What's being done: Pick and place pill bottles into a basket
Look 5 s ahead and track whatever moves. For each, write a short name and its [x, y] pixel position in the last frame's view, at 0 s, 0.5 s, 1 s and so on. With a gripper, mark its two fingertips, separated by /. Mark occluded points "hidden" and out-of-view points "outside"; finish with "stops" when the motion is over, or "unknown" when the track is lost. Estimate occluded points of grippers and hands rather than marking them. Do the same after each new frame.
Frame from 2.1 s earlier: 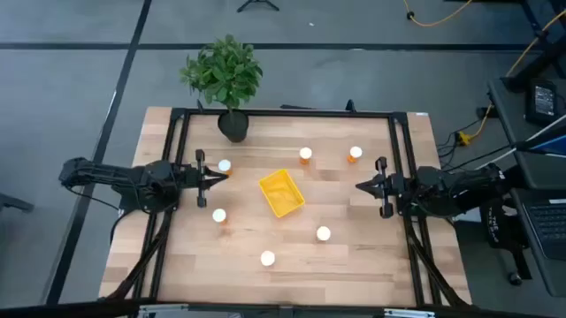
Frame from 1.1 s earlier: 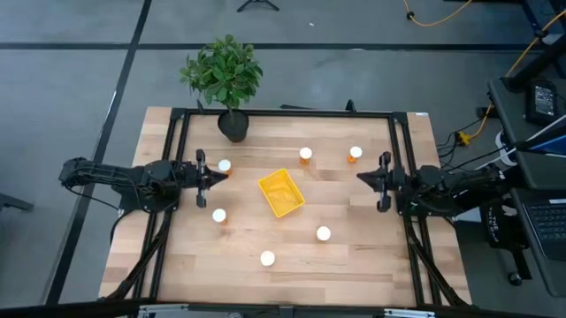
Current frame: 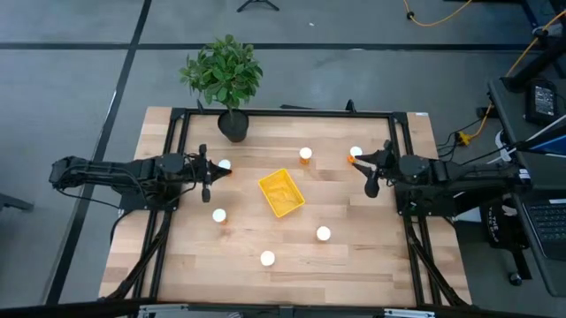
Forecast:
orange pill bottle with white cap: [355, 155] [355, 155] [355, 155] [355, 155] [355, 155] [355, 155] [355, 155] [355, 155] [353, 155] [344, 151] [336, 152]
robot's right gripper: [353, 164]/[356, 158] [353, 171]/[361, 156] [357, 170]/[368, 158] [354, 170]/[367, 160] [351, 168]/[364, 160] [351, 163]/[365, 155] [348, 157]/[363, 150] [348, 155]/[361, 149] [349, 155]/[358, 150] [339, 153]/[348, 146] [330, 155]/[336, 146]

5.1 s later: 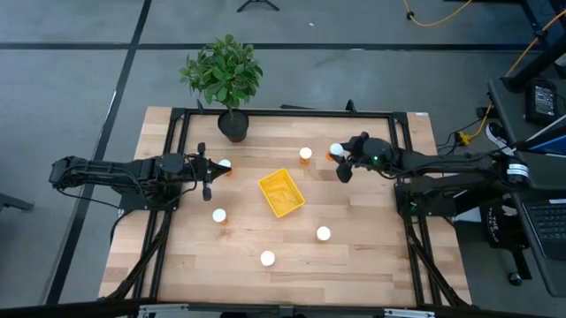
orange pill bottle with white cap: [334, 152] [332, 164] [331, 174] [330, 177] [321, 175] [301, 173] [292, 174] [286, 177] [280, 179] stops
robot's right gripper: [330, 155]/[336, 147] [330, 171]/[333, 160] [329, 178]/[330, 166] [329, 182]/[329, 170] [320, 181]/[320, 169] [299, 179]/[299, 166] [288, 179]/[287, 166] [281, 183]/[281, 171] stops

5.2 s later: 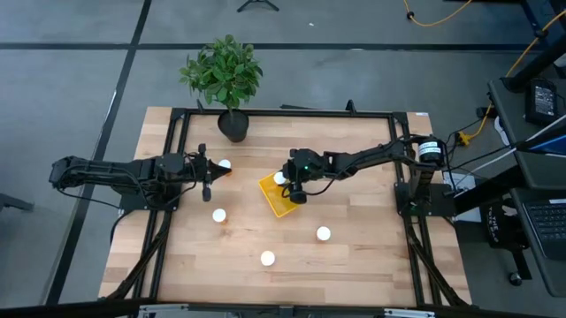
robot's left gripper: [232, 171]/[232, 171] [232, 171]/[232, 171] [232, 171]/[232, 171] [232, 171]/[232, 171] [232, 171]/[232, 171] [232, 170]/[232, 171] [232, 170]/[232, 170] [232, 170]/[232, 170] [231, 169]/[232, 172] [230, 160]/[233, 175] [223, 161]/[228, 174]
robot's right gripper: [279, 185]/[279, 174] [280, 185]/[279, 174] [280, 184]/[280, 172] [280, 183]/[280, 169] [278, 183]/[278, 168] [278, 173]/[279, 158] [300, 172]/[300, 171] [314, 185]/[314, 184] [318, 186]/[318, 185] stops

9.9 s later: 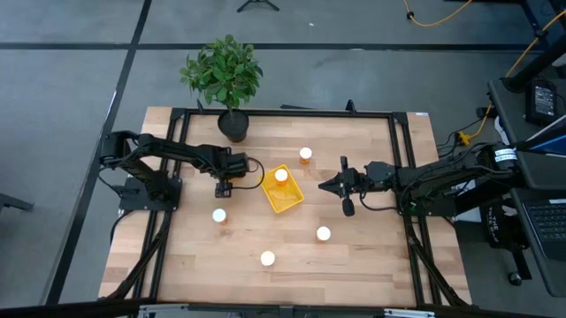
robot's left gripper: [229, 169]/[229, 184] [229, 172]/[229, 183] [226, 172]/[226, 183] [234, 168]/[234, 179] [251, 174]/[249, 186] [255, 175]/[253, 187] [254, 175]/[252, 187] [253, 177]/[252, 189] [253, 177]/[252, 190] [258, 175]/[256, 188] [269, 170]/[264, 181]
robot's right gripper: [319, 188]/[319, 186] [319, 188]/[319, 187] [319, 188]/[319, 187] [319, 187]/[319, 186] [314, 188]/[314, 187] [289, 191]/[289, 189] [272, 199]/[272, 188] [276, 201]/[275, 187] [286, 196]/[286, 183] [303, 188]/[304, 184] [323, 183]/[323, 183]

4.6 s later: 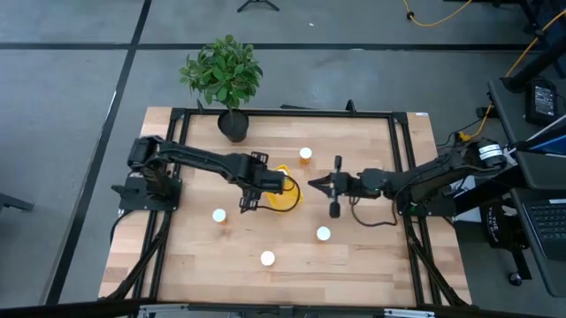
orange pill bottle with white cap: hidden hidden hidden [269, 174] [274, 176] [279, 179] [284, 181] [286, 183] stops
robot's left gripper: [260, 176]/[257, 188] [268, 167]/[263, 178] [270, 166]/[263, 175] [275, 167]/[265, 172] [281, 169]/[270, 172] [287, 175]/[276, 175] [293, 177]/[281, 176] [295, 180]/[283, 178] stops
robot's right gripper: [308, 184]/[308, 183] [323, 183]/[323, 183] [322, 183]/[323, 183] [322, 184]/[323, 183] [315, 188]/[315, 185] [306, 185]/[305, 174] [304, 193]/[300, 178] [296, 192]/[292, 178] [291, 194]/[287, 180] stops

